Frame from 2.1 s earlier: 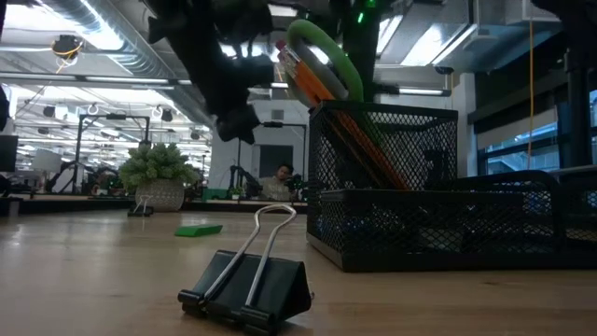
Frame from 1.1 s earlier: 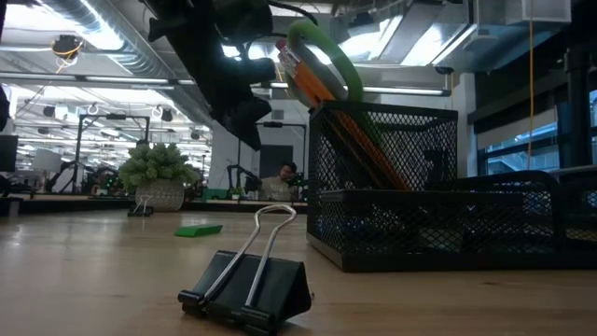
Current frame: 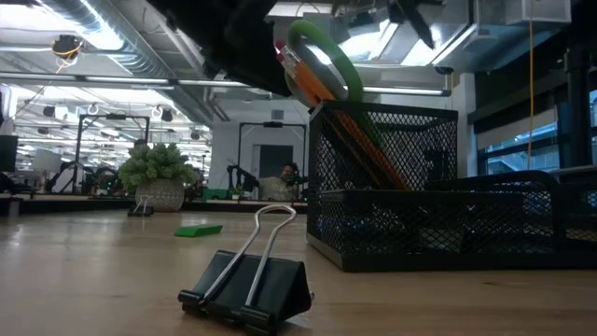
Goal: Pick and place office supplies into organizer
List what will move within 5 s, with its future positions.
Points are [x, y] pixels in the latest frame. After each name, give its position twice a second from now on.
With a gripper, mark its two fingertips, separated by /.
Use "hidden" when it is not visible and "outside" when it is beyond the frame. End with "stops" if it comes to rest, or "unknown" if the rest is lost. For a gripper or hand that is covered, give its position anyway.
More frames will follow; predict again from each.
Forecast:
dark pen: [409, 11] [403, 59] [397, 107] [389, 138] [379, 146] [360, 172] stops
robot's left gripper: [291, 94]/[295, 93] [289, 92]/[293, 91] [289, 92]/[293, 91] [289, 92]/[293, 90] [289, 92]/[293, 90] [289, 92]/[293, 90] [250, 133]/[258, 122] [209, 166]/[223, 154] [228, 159]/[239, 146] [188, 179]/[205, 172] [203, 165]/[221, 163]
robot's right gripper: outside outside [343, 27]/[339, 33] [340, 91]/[337, 96] [339, 106]/[335, 111] [345, 62]/[330, 87] outside/[371, 14] [382, 18]/[370, 39] [383, 47]/[372, 65] [384, 52]/[373, 68] [383, 52]/[373, 68]

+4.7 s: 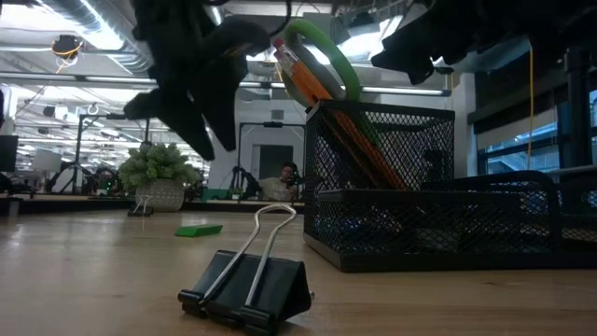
green eraser: [199, 231] [199, 231] [199, 231] [189, 223] [186, 223] [186, 223] [186, 223] [186, 223] [176, 160] hidden hidden
robot's left gripper: [212, 160]/[230, 152] [212, 177]/[231, 174] [195, 212]/[215, 213] [192, 230]/[212, 232] [187, 230]/[204, 234] [190, 231]/[207, 235] [191, 231]/[205, 234] [194, 232]/[196, 233] [183, 180]/[184, 180] [264, 1]/outside outside

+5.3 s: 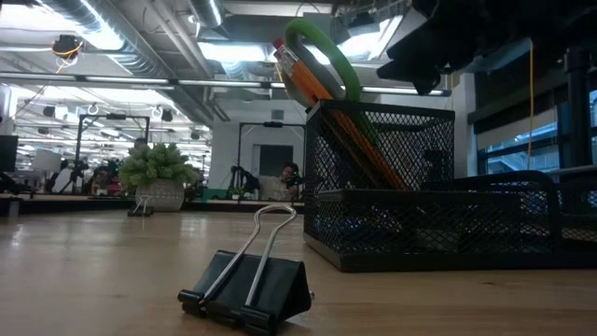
green eraser: hidden hidden hidden hidden hidden [358, 115] [365, 142] [375, 178] [377, 181] [402, 229] [407, 239]
robot's left gripper: outside outside outside outside outside [375, 85]/[377, 86] [396, 130]/[397, 131] [385, 174]/[388, 179] [383, 170]/[390, 180] [378, 163]/[386, 174] [349, 47]/[358, 32]
robot's right gripper: [387, 63]/[377, 81] [393, 79]/[385, 98] [394, 87]/[388, 106] [395, 105]/[392, 120] [399, 113]/[396, 127] stops

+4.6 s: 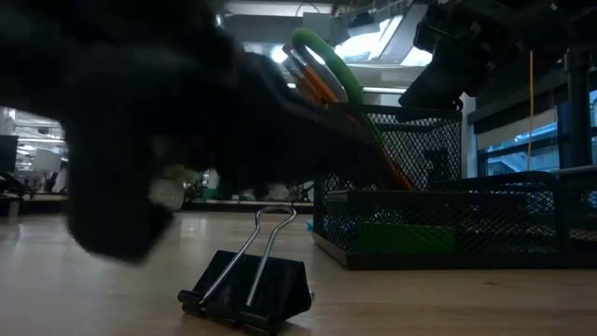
black binder clip: [246, 282] [246, 282] [246, 282] [245, 282] [244, 283] [243, 283] [248, 279] [276, 240] [345, 156] [366, 114] [368, 142]
robot's left gripper: [371, 146]/[379, 157] [335, 73]/[341, 55] [309, 159]/[316, 136] [309, 206]/[313, 167] [268, 267]/[254, 248] [297, 254]/[298, 235] [287, 259]/[284, 249] [309, 223]/[309, 223] [364, 126]/[364, 126] [386, 93]/[386, 93] [387, 131]/[387, 131]
robot's right gripper: [399, 112]/[396, 126] [399, 112]/[395, 126] [399, 112]/[395, 126] [399, 112]/[395, 126] [399, 112]/[395, 125] [399, 112]/[395, 125] [399, 113]/[395, 126] [403, 118]/[398, 130] [406, 123]/[402, 134] stops

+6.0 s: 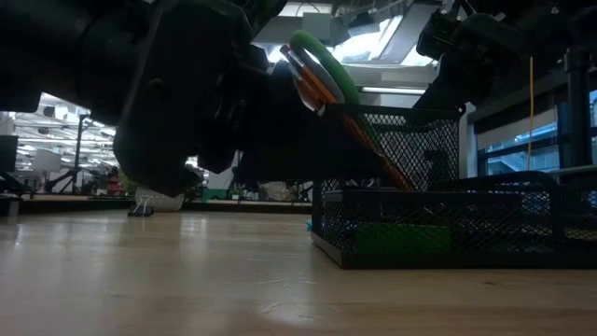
robot's left gripper: [375, 166]/[380, 168] [357, 144]/[365, 145] [286, 59]/[290, 56] [195, 73]/[199, 69] [155, 127]/[162, 127] [142, 139]/[147, 141] [147, 139]/[152, 142] stops

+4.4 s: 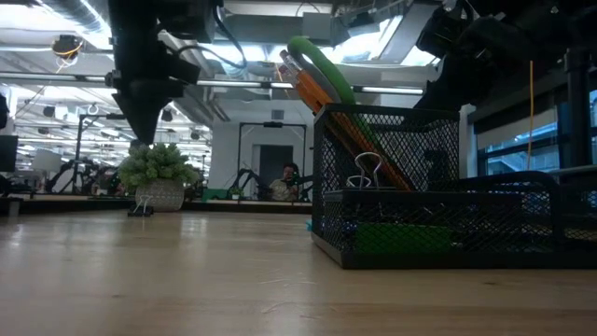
robot's left gripper: [145, 140]/[150, 143] [143, 139]/[152, 145] [142, 139]/[154, 145] [135, 145]/[149, 149] [153, 152]/[166, 156] [146, 185]/[157, 189] [143, 202]/[156, 204] [141, 203]/[153, 205] [138, 202]/[149, 205] [142, 203]/[150, 205] [144, 203]/[148, 205]

